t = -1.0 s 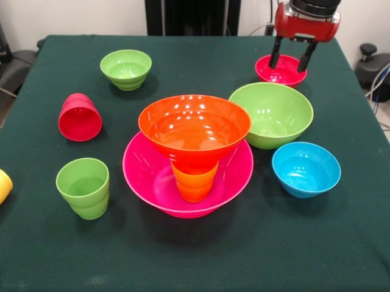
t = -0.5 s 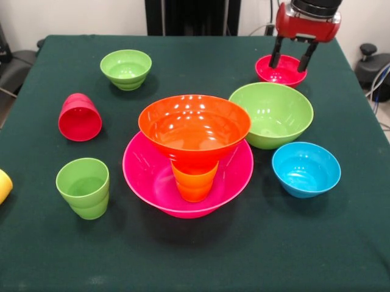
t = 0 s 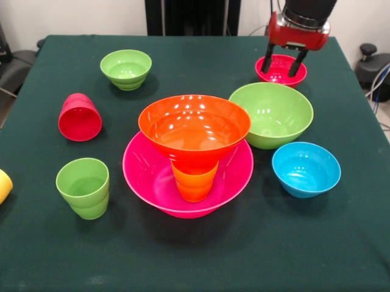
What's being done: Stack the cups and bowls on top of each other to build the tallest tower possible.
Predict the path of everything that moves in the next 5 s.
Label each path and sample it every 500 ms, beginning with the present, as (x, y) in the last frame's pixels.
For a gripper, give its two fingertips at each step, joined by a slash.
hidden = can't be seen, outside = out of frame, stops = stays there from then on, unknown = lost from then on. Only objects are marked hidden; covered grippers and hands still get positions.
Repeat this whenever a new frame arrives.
robot gripper: (264, 72)/(291, 76) (254, 76)/(280, 81) (254, 75)/(279, 81) (260, 75)/(285, 79) (264, 74)/(289, 78) (264, 74)/(289, 78) (268, 72)/(293, 77) (269, 72)/(294, 77) (269, 72)/(295, 77) (269, 74)/(294, 79) (263, 77)/(288, 82)

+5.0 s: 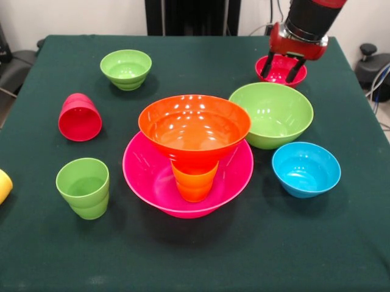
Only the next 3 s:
robot gripper: (263, 77)/(288, 82) (267, 75)/(294, 80) (267, 63)/(294, 68) (254, 48)/(282, 54) (254, 54)/(282, 59) (272, 65)/(300, 69) (283, 64)/(310, 68)

